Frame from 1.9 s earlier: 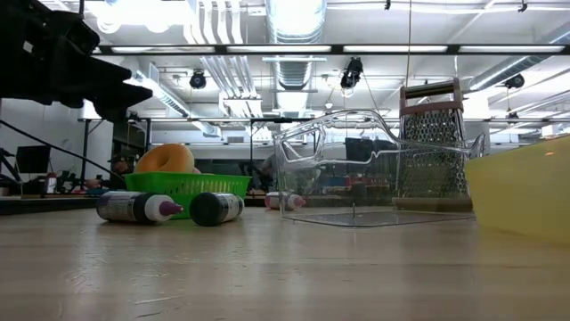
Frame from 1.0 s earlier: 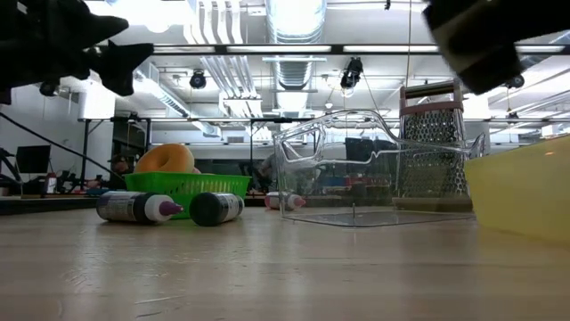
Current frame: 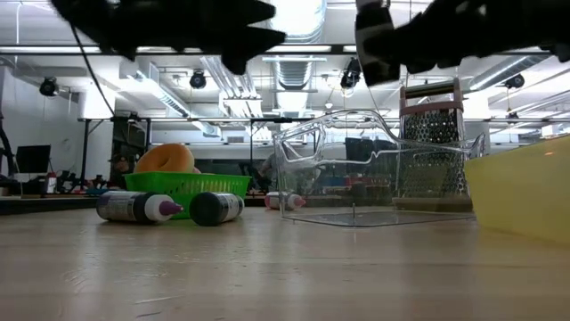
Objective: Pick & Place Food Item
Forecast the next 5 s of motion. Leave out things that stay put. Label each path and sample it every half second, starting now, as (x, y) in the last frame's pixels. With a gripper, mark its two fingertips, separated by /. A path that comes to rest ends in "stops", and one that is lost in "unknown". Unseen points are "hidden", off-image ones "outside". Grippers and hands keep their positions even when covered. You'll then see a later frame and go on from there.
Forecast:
black food coloring bottle: (376, 33) (373, 37) (369, 40) (367, 41) (366, 38) (366, 38) (366, 40) (366, 46) (358, 70) (347, 97) (338, 111)
robot's left gripper: (287, 36)/(275, 12) (337, 22)/outside (354, 14)/outside (364, 21)/outside (374, 23)/(374, 2) (376, 17)/outside (375, 12)/(374, 3) (375, 18)/(374, 10) (370, 49)/(368, 43) (362, 74)/(360, 68) (351, 86)/(350, 81)
robot's right gripper: (363, 49)/(360, 51) (360, 63)/(359, 65) (358, 61)/(357, 63) (355, 53)/(354, 56) (355, 49)/(353, 52) (355, 50)/(353, 53) (354, 51)/(353, 54) (355, 52)/(353, 55) (356, 55)/(353, 65) (363, 79)/(358, 90) (389, 44)/(380, 60)

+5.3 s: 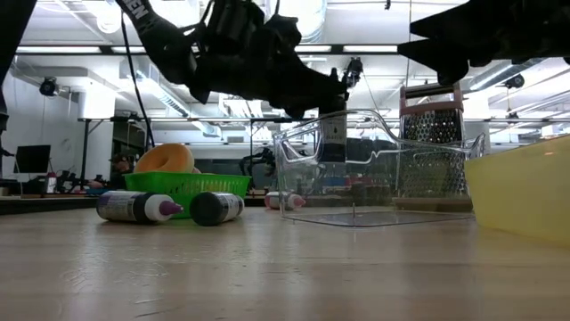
black food coloring bottle: (333, 119) (342, 143) (343, 157) (346, 156) (355, 142) (376, 155) (382, 165) stops
robot's left gripper: (347, 94)/(345, 89) (357, 119)/(356, 113) (356, 136)/(357, 131) (358, 136)/(360, 129) (365, 119)/(369, 113) (381, 124)/(388, 118) (390, 142)/(398, 137) (389, 150)/(397, 145) (392, 151)/(406, 140) (398, 145)/(410, 135) (399, 136)/(410, 126)

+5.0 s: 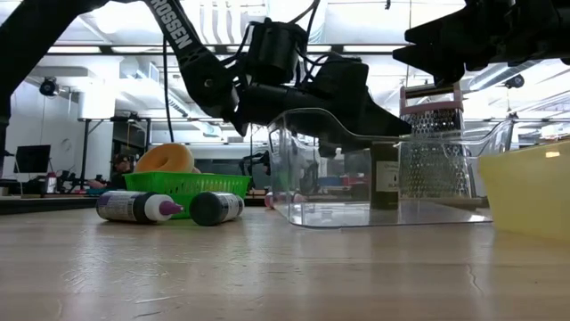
robot's left gripper: (399, 136)/(410, 126) (398, 132)/(409, 125) (396, 113)/(407, 102) (359, 92)/(367, 83) (249, 116)/(241, 107) (175, 165)/(141, 164) (184, 161)/(146, 159) (181, 178)/(136, 180) (174, 197)/(134, 206) (169, 208)/(134, 223) (154, 215)/(138, 220)

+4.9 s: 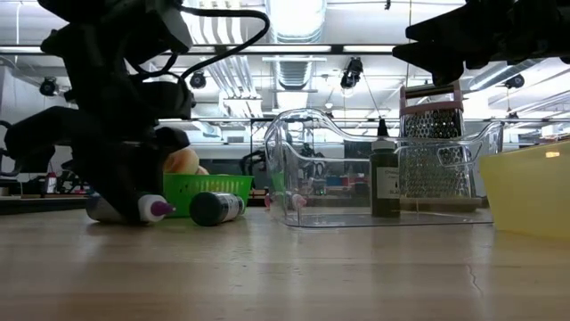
purple food coloring bottle: (129, 208) (143, 203) (177, 177) (218, 124) (258, 71) (284, 41) (299, 55) (312, 80) (318, 85) stops
robot's left gripper: (157, 214)/(135, 221) (169, 208)/(154, 212) (204, 178)/(191, 180) (215, 164)/(203, 165) (267, 80)/(260, 74) (300, 25)/(299, 16) (313, 46)/(312, 37) (327, 75)/(328, 69) (333, 72)/(334, 65) stops
robot's right gripper: (405, 35)/(392, 53) (405, 35)/(392, 53) (405, 36)/(392, 54) (405, 37)/(392, 55) (405, 37)/(393, 55) (405, 25)/(391, 44) (363, 17)/(356, 31) (329, 42)/(325, 50) (328, 58)/(326, 64) (328, 60)/(327, 63) (329, 63)/(328, 65)

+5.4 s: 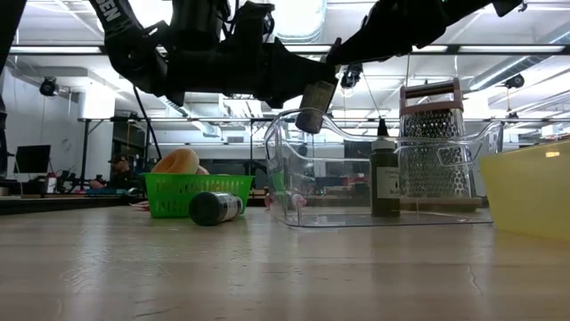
purple food coloring bottle: (320, 90) (322, 96) (331, 110) (332, 135) (331, 163) (323, 170) (327, 170) stops
robot's left gripper: (333, 74)/(333, 68) (334, 75)/(329, 56) (315, 58)/(304, 35) (256, 42)/(245, 23) (231, 43)/(221, 24) (231, 45)/(221, 26) (231, 44)/(221, 25) (231, 45)/(221, 25) (230, 57)/(221, 35) (215, 108)/(212, 92) (193, 134)/(189, 100)
robot's right gripper: (328, 65)/(328, 67) (330, 70)/(330, 71) (339, 83)/(338, 85) (346, 93)/(343, 97) (330, 125)/(327, 129) (320, 135)/(317, 138) (324, 135)/(322, 139) (324, 131)/(320, 138) (310, 68)/(309, 79) (315, 11)/(313, 23) (330, 11)/(328, 22)

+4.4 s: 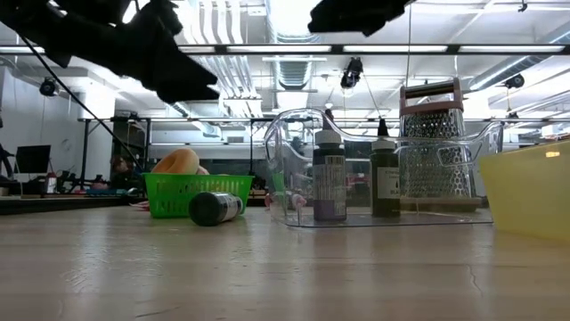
black food coloring bottle: (216, 208) (216, 208) (216, 208) (216, 208) (232, 208) (235, 206) (225, 204) (231, 152) (252, 99) (245, 52) (260, 58)
robot's left gripper: (220, 97)/(216, 83) (197, 131)/(193, 101) (197, 161)/(206, 120) (201, 185)/(222, 170) (209, 213)/(231, 210) (210, 212)/(219, 212) (202, 211)/(207, 213) (213, 161)/(217, 163) (238, 118)/(238, 119) (234, 84)/(228, 85) (254, 90)/(249, 92)
robot's right gripper: (312, 19)/(310, 31) (329, 14)/(327, 25) outside/(339, 10) outside/(347, 2) outside outside outside outside/(358, 2) outside outside/(319, 3) (305, 13)/(294, 34)

